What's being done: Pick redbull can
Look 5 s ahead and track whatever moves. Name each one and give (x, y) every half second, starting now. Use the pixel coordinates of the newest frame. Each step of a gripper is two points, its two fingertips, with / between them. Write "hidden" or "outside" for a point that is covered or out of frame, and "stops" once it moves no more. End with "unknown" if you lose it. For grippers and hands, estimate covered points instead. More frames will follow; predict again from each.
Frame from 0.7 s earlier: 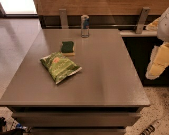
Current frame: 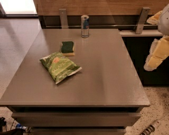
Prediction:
robot gripper with yellow fingers: (148, 69)/(147, 21) (135, 55)/(142, 19) (122, 42)/(136, 16) (111, 32)/(131, 14) (107, 30)/(126, 13) (102, 29)/(122, 13) (96, 27)/(116, 13) (91, 27)/(109, 14) (85, 26)/(102, 14) (81, 26)/(98, 15) (81, 24)/(92, 17)

